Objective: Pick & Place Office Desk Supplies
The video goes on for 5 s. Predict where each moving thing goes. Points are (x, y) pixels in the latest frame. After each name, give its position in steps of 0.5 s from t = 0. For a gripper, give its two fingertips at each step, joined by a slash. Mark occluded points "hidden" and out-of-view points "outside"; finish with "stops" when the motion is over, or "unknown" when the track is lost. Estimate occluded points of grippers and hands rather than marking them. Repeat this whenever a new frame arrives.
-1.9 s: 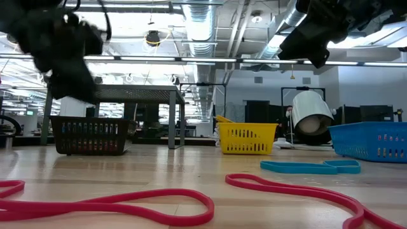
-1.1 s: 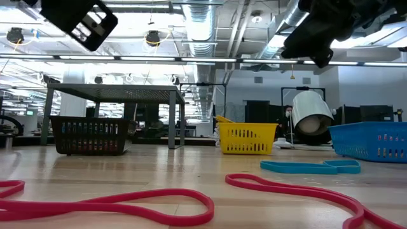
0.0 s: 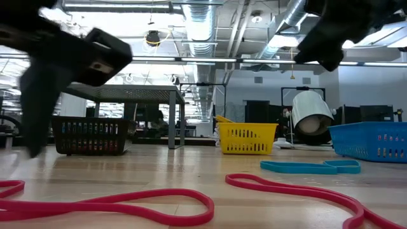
long red rubber band: (105, 205) (105, 205) (105, 205) (114, 206) (107, 200) (123, 80) (119, 68) (116, 74) (118, 84) (118, 97) (108, 117)
robot's left gripper: (39, 152)/outside (53, 148)/outside (53, 187)/outside (42, 194)/(39, 195) (9, 172)/(8, 173) (124, 16)/(124, 16) (129, 41)/(129, 41) (116, 51)/(116, 51) (116, 54)/(116, 54) (115, 71)/(115, 71) (105, 93)/(105, 93)
robot's right gripper: (297, 50)/(294, 60) (307, 43)/(302, 55) (307, 42)/(302, 54) (307, 42)/(302, 54) (307, 42)/(302, 53) (301, 44)/(297, 55) (301, 44)/(297, 55) (296, 37)/(292, 48) (293, 38)/(290, 49) stops

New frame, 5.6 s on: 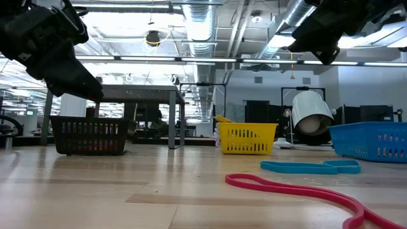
blue rubber band: (342, 167) (342, 167) (342, 167) (342, 167) (342, 167) (339, 162) (329, 141) (318, 119) (302, 90) (283, 56) (263, 21)
robot's left gripper: (103, 95)/(102, 90) (113, 77)/(109, 62) outside (193, 41)/(193, 26) (190, 52)/(189, 38) (187, 55)/(185, 42) (187, 55)/(185, 42) (187, 55)/(186, 40) (197, 46)/(201, 29) (221, 38)/(225, 22) (231, 13)/outside
robot's right gripper: (293, 38)/(290, 49) (293, 38)/(289, 49) (307, 30)/(300, 43) (328, 97)/(320, 107) (330, 152)/(321, 152) (329, 170)/(321, 164) (329, 171)/(328, 170) (325, 137)/(325, 137) (280, 53)/(280, 53) (261, 14)/(261, 14) (260, 2)/(260, 2)

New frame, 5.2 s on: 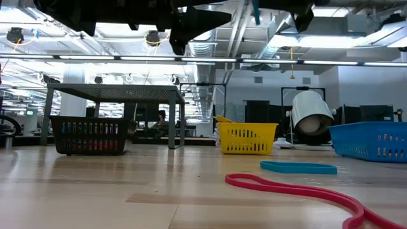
blue rubber band: (256, 8) (244, 10) (221, 14) (216, 17) (213, 27) (170, 54) (111, 77) (92, 99) (93, 111) (93, 132) (93, 132)
robot's left gripper: (231, 15)/outside (230, 14)/outside (233, 10)/outside (230, 22)/(230, 22) (225, 29)/(225, 29) (188, 43)/(188, 43) (116, 77)/(116, 77) (104, 103)/(104, 103) (105, 108)/(105, 108) (104, 109)/(105, 107) (145, 66)/(145, 55)
robot's right gripper: (255, 2)/(255, 2) (250, 5)/(250, 5) (225, 10)/(225, 10) outside outside/(227, 8) outside/(227, 14) (231, 5)/(234, 21) (246, 19)/(248, 31) (247, 20)/(248, 32) (248, 19)/(250, 31) (269, 12)/(266, 27)

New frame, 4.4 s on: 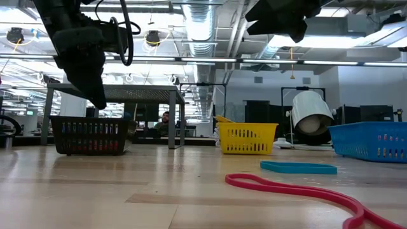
blue rubber band: (298, 168) (298, 168) (298, 168) (298, 168) (298, 168) (300, 168) (302, 167) (280, 103) (252, 24) (236, 6) (233, 6)
robot's left gripper: (104, 109)/(105, 107) (129, 90)/(131, 82) (172, 9)/outside (167, 32)/(164, 20) (165, 34)/(162, 21) (163, 29)/(159, 15) (163, 30)/(159, 16) (163, 30)/(159, 16) (168, 34)/(163, 23) (213, 28)/(206, 19) (222, 7)/outside
robot's right gripper: (247, 20)/(249, 31) (265, 18)/(263, 32) (281, 17)/(272, 38) (277, 117)/(273, 120) (303, 160)/(298, 157) (306, 191)/(304, 190) (301, 172)/(301, 172) (284, 108)/(284, 108) (247, 11)/(247, 11) outside outside

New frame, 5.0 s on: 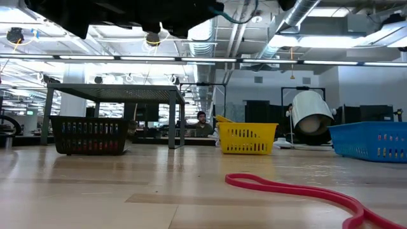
blue rubber band: (233, 6) (218, 9) (214, 18) (206, 24) (174, 19) (142, 58) (123, 92) (111, 113) (102, 126) (98, 132) (98, 132)
robot's left gripper: (222, 7)/outside outside outside (220, 18)/(220, 18) (182, 12)/(182, 12) (144, 51)/(144, 51) (129, 95)/(129, 95) (111, 103)/(111, 103) (103, 107)/(103, 106) (111, 105)/(112, 95) outside
robot's right gripper: outside outside outside outside/(213, 11) outside outside (285, 16)/(287, 25) (294, 10)/(295, 20) (291, 9)/(293, 19) (293, 9)/(295, 19) (302, 20)/(301, 31)

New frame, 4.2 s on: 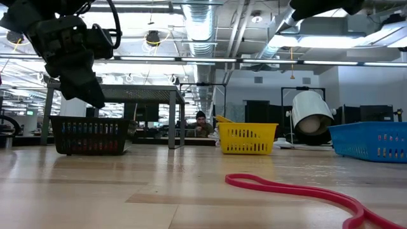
long red rubber band: (321, 200) (321, 200) (321, 200) (321, 200) (321, 200) (321, 200) (323, 199) (326, 195) (318, 175) (266, 100) (223, 53)
robot's left gripper: (104, 107)/(104, 102) (130, 57)/(125, 36) outside (212, 70)/(193, 61) (167, 48)/(146, 36) (143, 21)/(129, 2) (139, 21)/(125, 2) (140, 19)/outside (140, 19)/outside (142, 26)/(131, 6) (165, 38)/(160, 12)
robot's right gripper: (292, 8)/(294, 18) (294, 10)/(295, 20) (303, 16)/(302, 29) (315, 1)/(311, 17) (277, 91)/(280, 100) (293, 155)/(293, 156) (316, 220)/(314, 214) (315, 226)/(314, 226) (303, 155)/(303, 155) (271, 78)/(271, 78) (216, 17)/(216, 17)

